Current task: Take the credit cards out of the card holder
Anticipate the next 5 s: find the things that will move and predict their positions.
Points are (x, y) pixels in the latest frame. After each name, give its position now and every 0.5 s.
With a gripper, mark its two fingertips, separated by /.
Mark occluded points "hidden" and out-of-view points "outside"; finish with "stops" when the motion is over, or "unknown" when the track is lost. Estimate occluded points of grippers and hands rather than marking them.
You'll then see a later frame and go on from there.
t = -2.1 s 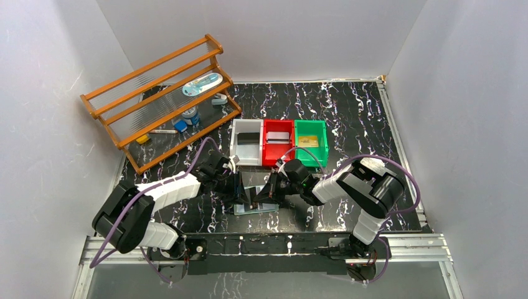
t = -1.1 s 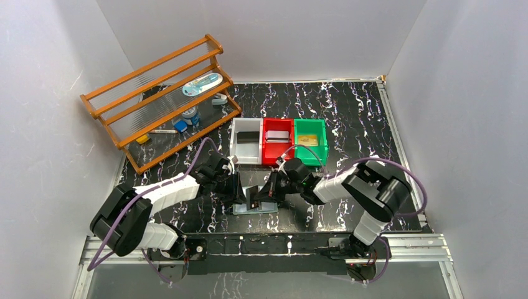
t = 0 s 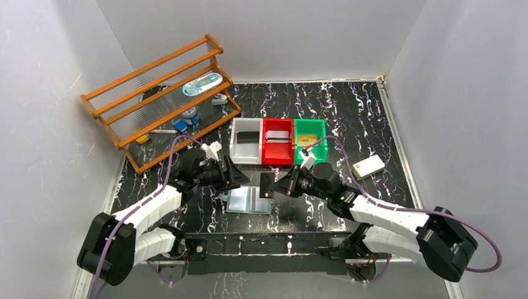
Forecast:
black card: (266, 185) (264, 186) (260, 186) (258, 185) (258, 181) (255, 168) (252, 153) (249, 137) hidden hidden hidden
robot's left gripper: (240, 186)/(249, 181) (250, 185)/(253, 182) (251, 185)/(253, 184) (252, 186)/(252, 186) (253, 183)/(253, 183) (245, 168)/(245, 168) (236, 150)/(236, 150) (240, 137)/(240, 137) (242, 134)/(242, 134) (244, 130)/(244, 130) (244, 134)/(245, 136)
robot's right gripper: (270, 187)/(270, 187) (269, 189)/(269, 189) (265, 189)/(265, 189) (261, 186)/(261, 186) (261, 185)/(263, 186) (267, 178)/(277, 180) (276, 175)/(289, 178) (283, 171)/(296, 173) (292, 165)/(310, 171) stops

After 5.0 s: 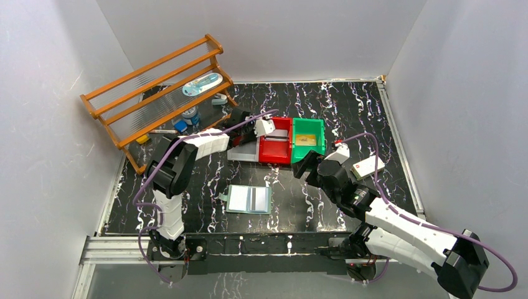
robot's left gripper: (244, 134)/(244, 135) (245, 138)/(247, 143) (245, 131)/(252, 140) (244, 130)/(245, 130) (245, 147)/(245, 147) (244, 149)/(244, 149) (240, 143)/(240, 143) (241, 140)/(242, 141) (238, 139)/(245, 141) (220, 162)/(240, 163) (216, 175)/(235, 172)
robot's right gripper: (294, 164)/(312, 171) (294, 164)/(313, 171) (294, 165)/(313, 171) (294, 164)/(313, 171) (295, 163)/(313, 171) (294, 165)/(313, 172) (295, 166)/(314, 173) (293, 167)/(312, 175) (290, 167)/(310, 173) (278, 171)/(298, 178) (268, 189)/(280, 194)

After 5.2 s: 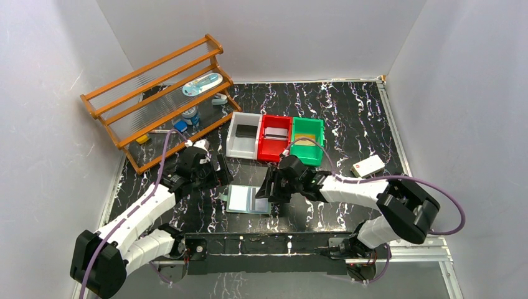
robot's left gripper: (213, 184)/(233, 179) (220, 191)/(236, 186) (221, 192)/(235, 188) (230, 182)/(241, 179) (235, 191)/(244, 188) (224, 188)/(237, 184) (210, 187)/(228, 180) (209, 187)/(227, 180) (209, 186)/(227, 180) (213, 185)/(231, 179) (213, 187)/(232, 180)
robot's right gripper: (256, 196)/(268, 199) (254, 195)/(266, 198) (253, 195)/(264, 199) (254, 196)/(264, 199) (255, 196)/(265, 199) (255, 168)/(277, 172) (249, 145)/(272, 145) (254, 149)/(275, 148) (256, 157)/(277, 156) (253, 158)/(273, 158) (245, 189)/(260, 190)

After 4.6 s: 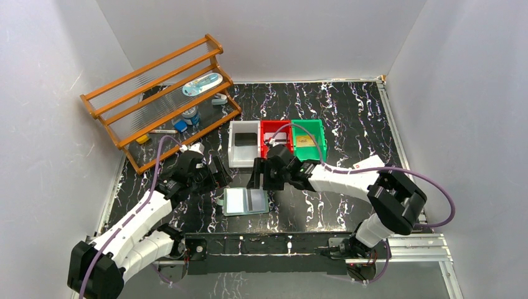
silver card with black stripe: (254, 199) (254, 199) (254, 199) (251, 199) (248, 199) (247, 199) (247, 199) stops
robot's left gripper: (213, 187)/(232, 180) (217, 184)/(234, 178) (227, 186)/(241, 182) (236, 195)/(243, 193) (238, 202)/(241, 200) (240, 202)/(240, 202) (236, 199)/(239, 198) (240, 199)/(242, 198) (235, 199)/(239, 197) stops
robot's right gripper: (247, 186)/(263, 187) (245, 190)/(257, 192) (249, 195)/(261, 197) (249, 196)/(258, 198) stops

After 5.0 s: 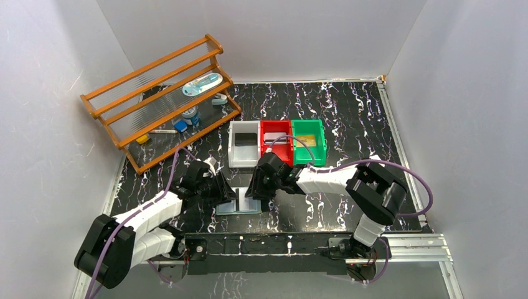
silver card with black stripe: (243, 199) (243, 199) (243, 199) (242, 199) (242, 199) (242, 198) (240, 198) (236, 193) (235, 182) (244, 175) (253, 173)
robot's left gripper: (232, 200)/(237, 197) (232, 200)/(237, 197) (232, 200)/(237, 197) (234, 201)/(239, 199) (235, 201)/(236, 200) (240, 198)/(240, 198) (235, 197)/(235, 197) (229, 193)/(229, 193) (228, 188)/(228, 188) (233, 180)/(233, 180) (246, 175)/(246, 175)
robot's right gripper: (246, 195)/(254, 198) (247, 197)/(256, 198) (244, 198)/(252, 199) (241, 200)/(249, 202) (241, 200)/(249, 202) (242, 200)/(249, 202) (242, 199)/(250, 201) (246, 198)/(255, 201) (252, 181)/(267, 183) (269, 164)/(287, 165) (267, 174)/(272, 177)

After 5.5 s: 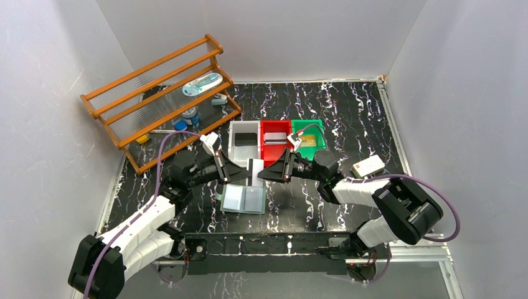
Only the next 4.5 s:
silver card with black stripe: (256, 173) (256, 173) (259, 173) (276, 161) (288, 147) hidden hidden hidden hidden hidden
robot's left gripper: (251, 174)/(251, 174) (251, 175)/(251, 175) (237, 170)/(250, 168) (206, 164)/(227, 163) (199, 168)/(222, 168) (192, 165)/(215, 164) stops
robot's right gripper: (259, 174)/(259, 175) (258, 173)/(258, 173) (262, 174)/(262, 174) (284, 160)/(284, 160) (288, 146)/(288, 146) (277, 143)/(277, 143) (278, 136)/(278, 136) stops

